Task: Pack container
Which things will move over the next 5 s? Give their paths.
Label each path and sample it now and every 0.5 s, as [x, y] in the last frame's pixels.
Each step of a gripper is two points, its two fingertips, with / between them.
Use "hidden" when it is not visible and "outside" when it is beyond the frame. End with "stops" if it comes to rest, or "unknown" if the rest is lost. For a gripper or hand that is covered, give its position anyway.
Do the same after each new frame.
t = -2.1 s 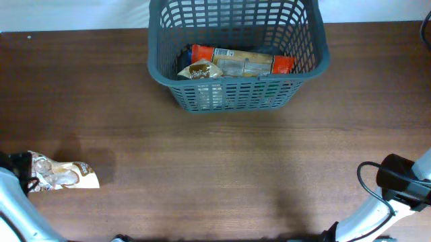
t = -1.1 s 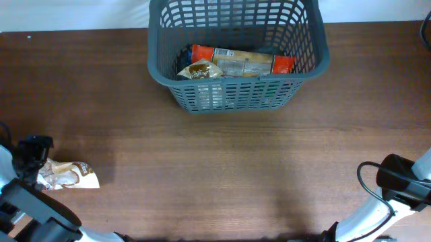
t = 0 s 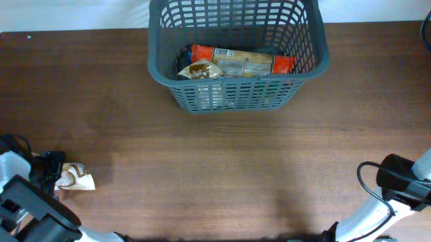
white and brown snack bag: [58, 175] [59, 177] [56, 178] [27, 117] [102, 30] [152, 20] [188, 29] [225, 39] stops
robot's left gripper: [57, 198]/[63, 166] [59, 196]/[66, 170] [62, 184]/[64, 178] [33, 128]/[33, 128] outside outside [216, 25]/[235, 23] [186, 4]/outside [88, 55]/[139, 61] [70, 187]/[122, 189] outside

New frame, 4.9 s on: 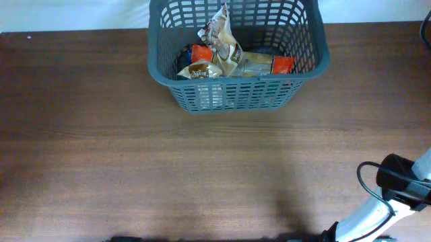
robot's left gripper: outside outside/[111, 233] [99, 174]/[144, 179] [114, 141]/[156, 151] [107, 138]/[151, 146] [104, 139]/[148, 143] [114, 144]/[153, 148] [112, 148]/[150, 150] stops

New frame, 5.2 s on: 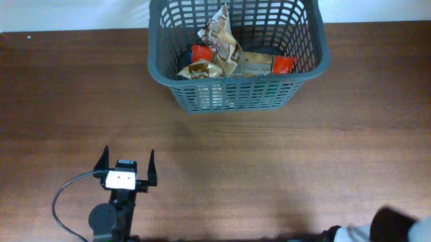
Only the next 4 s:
robot's right gripper: outside outside [386, 144]/[430, 152] [361, 147]/[402, 144] [344, 138]/[384, 136] [325, 136]/[368, 134] [313, 139]/[351, 137] [306, 146]/[342, 143] [306, 146]/[342, 143]

